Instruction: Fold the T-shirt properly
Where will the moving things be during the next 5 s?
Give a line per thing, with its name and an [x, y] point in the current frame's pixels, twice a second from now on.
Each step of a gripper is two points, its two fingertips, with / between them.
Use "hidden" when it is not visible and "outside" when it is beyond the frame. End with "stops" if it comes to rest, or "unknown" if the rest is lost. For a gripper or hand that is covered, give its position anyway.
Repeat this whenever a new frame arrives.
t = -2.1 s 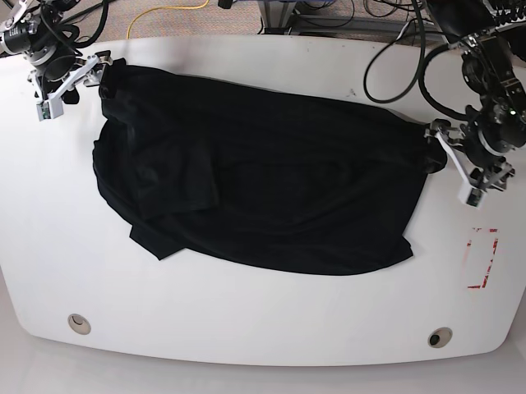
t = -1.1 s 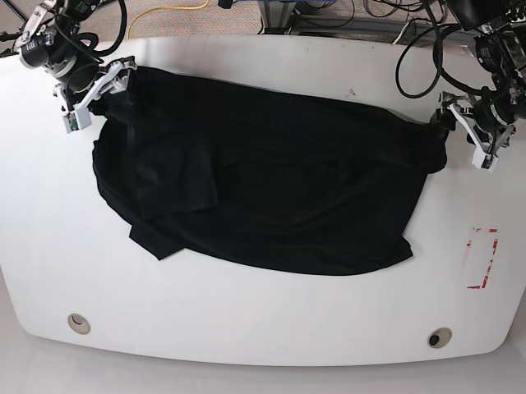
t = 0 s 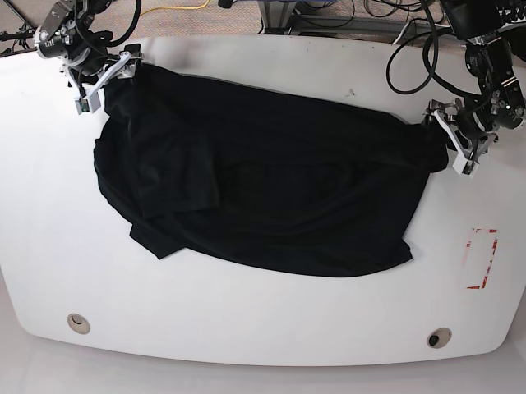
robot's left gripper: [446, 151]/[420, 142] [448, 152]/[430, 143] [472, 161]/[453, 151] [491, 177]/[471, 168] [453, 207]/[432, 195] [426, 185]/[405, 172] [444, 178]/[424, 167] [486, 209]/[466, 199] [511, 230]/[492, 223] [470, 188]/[451, 183] [445, 164]/[425, 156]
robot's right gripper: [136, 84]/[105, 86] [126, 80]/[111, 81] [118, 85]/[113, 86] [108, 93]/[103, 94] [110, 93]/[105, 95] [113, 96]/[108, 97] [114, 96]/[109, 97] stops

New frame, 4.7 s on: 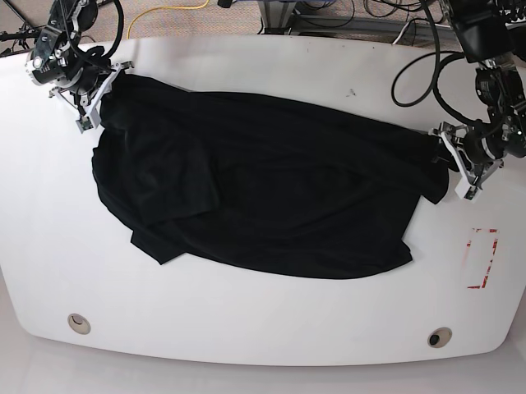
black T-shirt: [261, 177] [261, 178] [261, 178] [265, 175] [268, 173] [276, 164] [286, 153] [295, 139] stops
robot's left gripper: [448, 172]/[428, 164] [443, 164]/[423, 155] [443, 163]/[424, 154] [448, 165]/[429, 157] [448, 161]/[432, 155] [443, 152]/[436, 150] [454, 118]/[448, 115] [469, 99]/[462, 97] [483, 115]/[455, 102] [487, 143]/[459, 131] [501, 162]/[473, 152]
robot's right gripper: [114, 98]/[109, 99] [122, 96]/[110, 99] [149, 88]/[117, 96] [146, 85]/[115, 89] [131, 83]/[123, 84] [130, 83]/[128, 83] [140, 68]/[137, 69] [148, 60]/[140, 62] [142, 59]/[101, 69] [116, 115]/[76, 121] [125, 175]/[88, 177]

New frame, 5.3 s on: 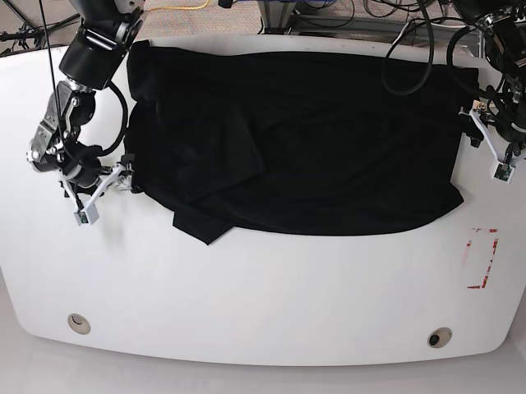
black T-shirt: [295, 139] [295, 139] [292, 140] [280, 146] [281, 147] [281, 147] [281, 147] [280, 146] [279, 143] [280, 170] [283, 191]
robot's left gripper: [503, 161]/[475, 151] [502, 160]/[475, 150] [493, 166]/[466, 156] [483, 190]/[457, 184] [463, 211]/[440, 211] [442, 222]/[421, 225] [438, 224]/[419, 226] [433, 220]/[430, 220] [436, 231]/[435, 231] [449, 258]/[448, 258] [450, 269]/[448, 269]
robot's right gripper: [140, 194]/[104, 196] [163, 196]/[142, 197] [158, 198]/[157, 199] [138, 206]/[136, 206] [147, 203]/[146, 204] [146, 202]/[144, 202] [146, 198]/[144, 199] [145, 198]/[144, 199] [131, 209]/[129, 209] [116, 229]/[115, 230] [112, 239]/[111, 239]

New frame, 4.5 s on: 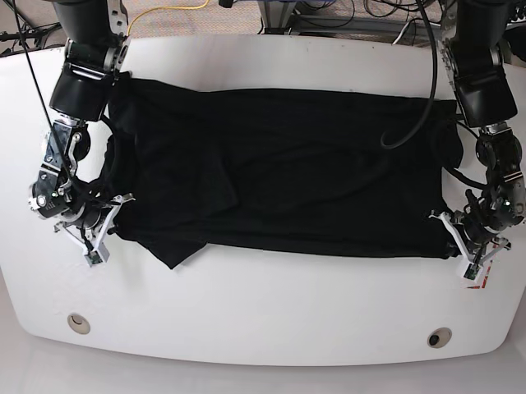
black T-shirt: [280, 170] [283, 191] [282, 223] [268, 294] [253, 365] [250, 316] [253, 265] [274, 221] [274, 207] [267, 203] [260, 199]
robot's left gripper: [449, 258]/[448, 258] [450, 269]/[448, 269] [468, 303]/[466, 303] [500, 381]/[499, 381] outside [511, 392]/[510, 392] [484, 282]/[483, 281] [489, 192]/[488, 192] [469, 182]/[468, 181] [456, 189]/[455, 189] [439, 199]/[435, 198]
robot's right gripper: [116, 229]/[115, 230] [112, 239]/[111, 239] [104, 261]/[102, 262] [58, 343]/[56, 344] outside [2, 359]/outside [61, 222]/[59, 223] [104, 144]/[102, 145] [108, 121]/[107, 122] [112, 108]/[110, 109] [117, 103]/[115, 104]

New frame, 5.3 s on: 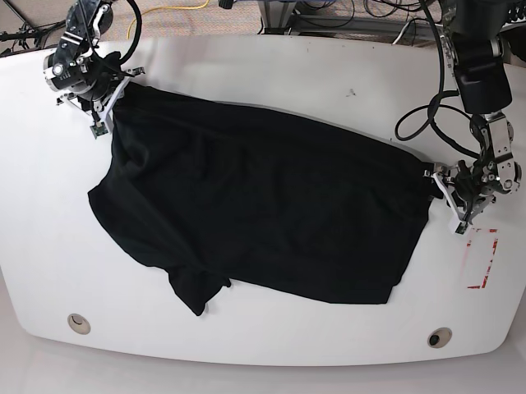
black T-shirt: [257, 197] [257, 197] [257, 197] [257, 197] [257, 197] [273, 181] [288, 165] [298, 156] stops
robot's left gripper: [445, 208]/[425, 201] [466, 225]/[444, 216] [462, 226]/[438, 214] [443, 217]/[434, 214] [422, 207]/[417, 205] [442, 164]/[436, 162] [458, 123]/[453, 120] [467, 120]/[461, 118] [475, 143]/[466, 139] [480, 154]/[467, 148] [480, 153]/[467, 147]
robot's right gripper: [120, 103]/[113, 105] [130, 119]/[85, 129] [128, 124]/[94, 130] [135, 117]/[121, 119] [143, 109]/[130, 111] [135, 102]/[121, 105] [126, 87]/[112, 90] [116, 112]/[85, 118] [156, 129]/[115, 141] [190, 138]/[150, 154] [190, 142]/[169, 151]

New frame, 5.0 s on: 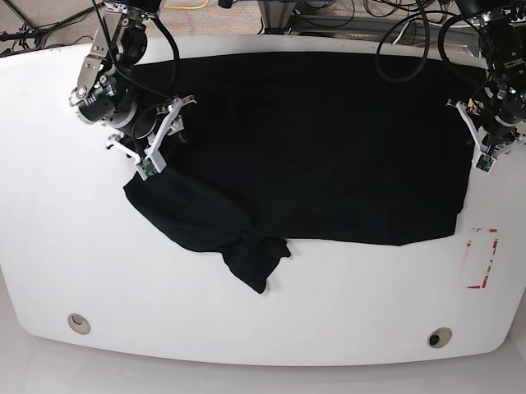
robot's left gripper: [480, 153]/[467, 147] [479, 153]/[466, 147] [478, 153]/[466, 147] [478, 153]/[466, 147] [478, 151]/[466, 145] [475, 149]/[463, 143] [475, 149]/[462, 142] [475, 149]/[463, 142] [393, 181]/[380, 172] [274, 189]/[263, 176] [238, 151]/[230, 138]
robot's right gripper: [190, 142]/[169, 151] [184, 144]/[151, 157] [185, 141]/[166, 147] [179, 151]/[178, 151] [179, 167]/[178, 167] [187, 178]/[186, 178] [194, 176]/[164, 185] [153, 172]/[123, 180] [154, 140]/[138, 145] [151, 135]/[136, 139] [150, 132]/[135, 135]

